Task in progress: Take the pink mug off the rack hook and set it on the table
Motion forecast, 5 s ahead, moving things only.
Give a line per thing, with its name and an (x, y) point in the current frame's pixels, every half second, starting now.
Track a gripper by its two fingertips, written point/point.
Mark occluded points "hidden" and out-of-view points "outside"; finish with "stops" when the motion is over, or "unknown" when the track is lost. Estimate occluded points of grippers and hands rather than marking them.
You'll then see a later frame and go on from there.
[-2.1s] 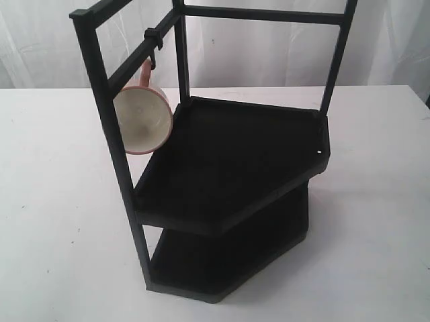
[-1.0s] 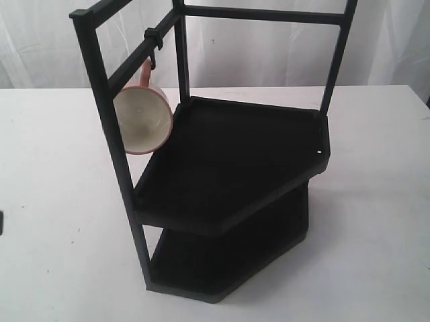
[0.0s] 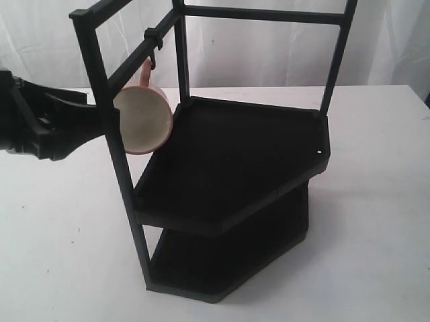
pink mug: (142, 116) (142, 109) (143, 101) (143, 100) (143, 100) (143, 100) (143, 100) (143, 100) (143, 100) (143, 98) (144, 94)
black two-tier corner rack: (216, 164) (215, 157) (214, 150) stops
robot's left gripper: (83, 101)/(117, 116) (100, 97)/(141, 121) (92, 96)/(129, 116) (77, 75)/(117, 93) (45, 88)/(90, 98) (70, 97)/(112, 104) (47, 87)/(90, 84) (70, 89)/(104, 75) (85, 116)/(118, 103) (83, 93)/(110, 82) (89, 101)/(117, 97)

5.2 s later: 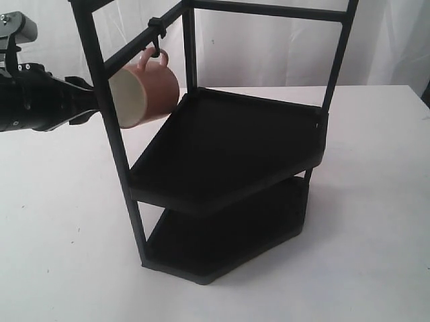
pink mug: (144, 93) (143, 95) (142, 96) (141, 93) (141, 79) (120, 72) (95, 104) (50, 169) (27, 216) (28, 236) (28, 242)
robot's left gripper: (79, 99)/(109, 97) (90, 87)/(120, 87) (107, 89)/(135, 92) (115, 90)/(126, 91) (121, 75)/(128, 76) (100, 62)/(108, 64) (60, 87)/(68, 88) (15, 173)/(22, 176) outside outside outside

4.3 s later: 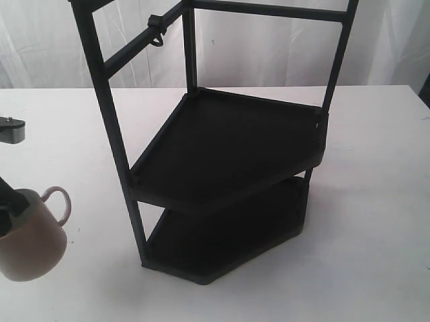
pink mug: (28, 234) (28, 239) (27, 245) (27, 250) (28, 249) (28, 246) (17, 238) (16, 247) stops
robot's left gripper: outside/(2, 231) outside outside outside/(2, 247) outside/(3, 245) outside/(4, 242) outside outside outside/(0, 246) outside outside

